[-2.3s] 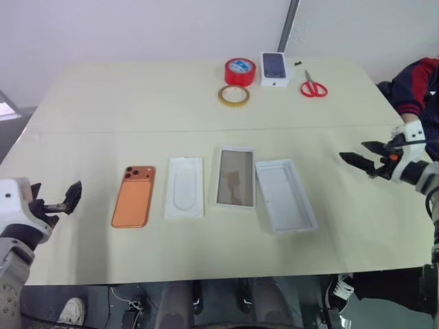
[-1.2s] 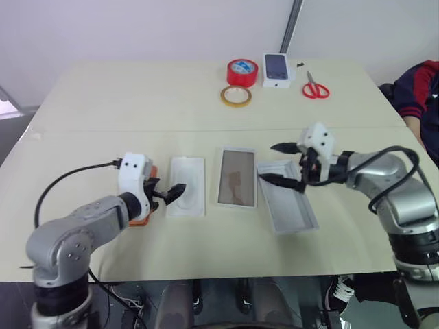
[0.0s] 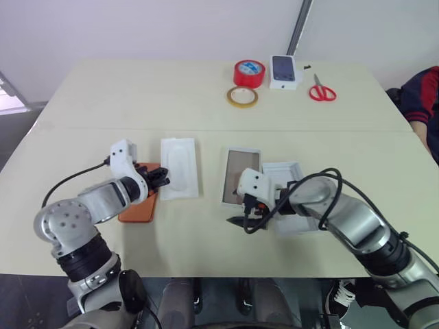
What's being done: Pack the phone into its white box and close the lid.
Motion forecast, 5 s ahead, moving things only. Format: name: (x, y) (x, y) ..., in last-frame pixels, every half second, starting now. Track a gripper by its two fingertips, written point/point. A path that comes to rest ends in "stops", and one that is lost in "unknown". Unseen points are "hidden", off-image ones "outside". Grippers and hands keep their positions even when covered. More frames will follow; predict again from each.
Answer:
orange phone: (140, 193) (139, 193) (139, 193) (139, 193) (139, 193) (138, 193) (133, 196) (130, 198) (126, 199) (131, 199) (136, 198)
white insert tray: (179, 169) (181, 164) (188, 164) (206, 171) (207, 176) (206, 180) (203, 181) (199, 181) (196, 180) (198, 181) (200, 181)
white box base: (241, 177) (231, 178) (219, 180) (207, 181) (207, 181) (206, 181) (203, 181) (199, 182) (196, 182) (198, 182) (200, 182)
white box lid with phone picture: (292, 198) (291, 198) (291, 198) (290, 197) (290, 197) (289, 197) (285, 196) (281, 195) (277, 194) (279, 195) (281, 196)
left gripper: (168, 170)/(169, 180) (169, 166)/(171, 177) (177, 166)/(179, 178) (195, 171)/(197, 184) (204, 166)/(192, 183) (202, 162)/(177, 176) (166, 179)/(140, 172) (154, 201)/(129, 187) (135, 188)/(109, 183) (140, 192)/(116, 195) (145, 197)/(123, 208)
right gripper: (226, 219)/(235, 193) (229, 208)/(236, 186) (230, 199)/(237, 174) (235, 186)/(244, 161) (235, 178)/(241, 159) (228, 169)/(232, 157) (206, 166)/(204, 162) (198, 170)/(197, 165) (187, 166)/(186, 162) (171, 183)/(171, 178) (156, 199)/(156, 194)

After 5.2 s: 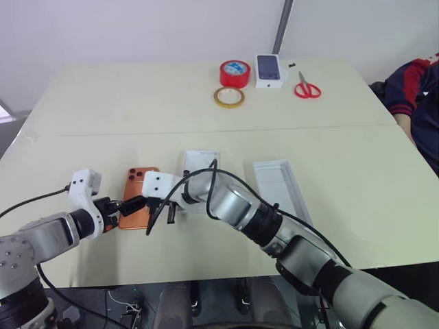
orange phone: (139, 198) (136, 196) (135, 197) (136, 199) (142, 169) (170, 164) (186, 171) (202, 178) (203, 179) (205, 179) (217, 183)
white box base: (200, 182) (199, 182) (198, 182) (200, 183) (201, 182) (202, 182) (202, 182) (202, 182) (202, 182) (204, 181) (217, 184)
white box lid with phone picture: (282, 196) (281, 196) (280, 196) (281, 196) (286, 197) (287, 198) (286, 197) (285, 197) (285, 196) (286, 197) (294, 199)
left gripper: (147, 199)/(126, 212) (146, 202)/(132, 213) (143, 196)/(130, 208) (139, 196)/(133, 204) (142, 169)/(138, 175) (174, 161)/(164, 171) (195, 165)/(180, 178) (217, 169)/(195, 184) (202, 171)/(188, 181) (192, 175)/(186, 181) (198, 181)/(196, 184)
right gripper: (150, 206)/(150, 201) (147, 207)/(147, 202) (147, 208)/(147, 203) (153, 201)/(153, 196) (193, 169)/(194, 167) (214, 175)/(216, 173) (223, 176)/(225, 174) (232, 178)/(234, 175) (230, 178)/(231, 176) (226, 180)/(227, 176) (235, 183)/(235, 179)

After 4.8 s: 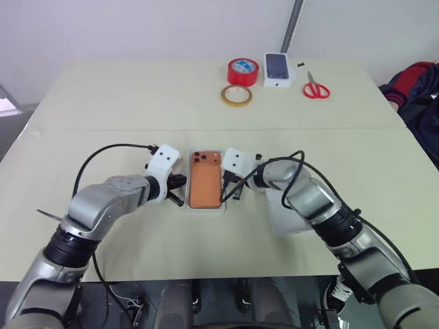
orange phone: (206, 180) (243, 191) (270, 200) (269, 200) (268, 199) (268, 199) (265, 199) (268, 199) stops
white box base: (205, 181) (243, 192) (271, 201) (270, 200) (269, 200) (269, 200) (266, 199) (269, 200) stops
white box lid with phone picture: (287, 197) (308, 204) (324, 209) (324, 208) (325, 206) (329, 206) (317, 178) (209, 165) (233, 189) (255, 198) (260, 198)
left gripper: (187, 178)/(185, 182) (223, 190)/(220, 193) (249, 199)/(246, 201) (240, 192)/(238, 194) (228, 185)/(226, 187) (230, 202)/(228, 203) (223, 192)/(221, 194) (195, 171)/(193, 173) (222, 187)/(220, 189) (245, 191)/(243, 193) (224, 193)/(222, 194)
right gripper: (224, 180)/(224, 177) (260, 190)/(260, 187) (286, 198)/(286, 194) (293, 193)/(296, 187) (292, 199)/(309, 188) (295, 202)/(312, 197) (296, 176)/(302, 176) (198, 157)/(203, 160) (223, 166)/(228, 169) (272, 167)/(279, 171) (283, 181)/(287, 181)

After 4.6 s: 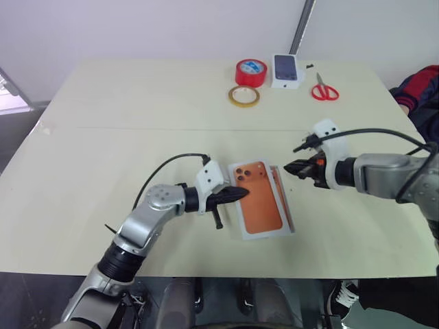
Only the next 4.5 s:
white box lid with phone picture: (259, 199) (261, 198) (265, 197) (269, 196) (271, 196) (272, 197) (271, 198) stops
left gripper: (250, 191)/(247, 193) (217, 193)/(215, 195) (233, 197)/(231, 198) (245, 197)/(242, 199) (247, 196)/(245, 198) (248, 196)/(245, 198) (245, 192)/(243, 194) (250, 179)/(248, 181) (251, 178)/(249, 180) (178, 171)/(175, 172)
right gripper: (283, 167)/(290, 171) (283, 185)/(286, 184) (285, 189)/(287, 188) (288, 192)/(290, 190) (291, 192)/(293, 190) (292, 196)/(295, 194) (301, 193)/(303, 191) (293, 209)/(295, 207) (288, 216)/(290, 214) (319, 164)/(321, 162)

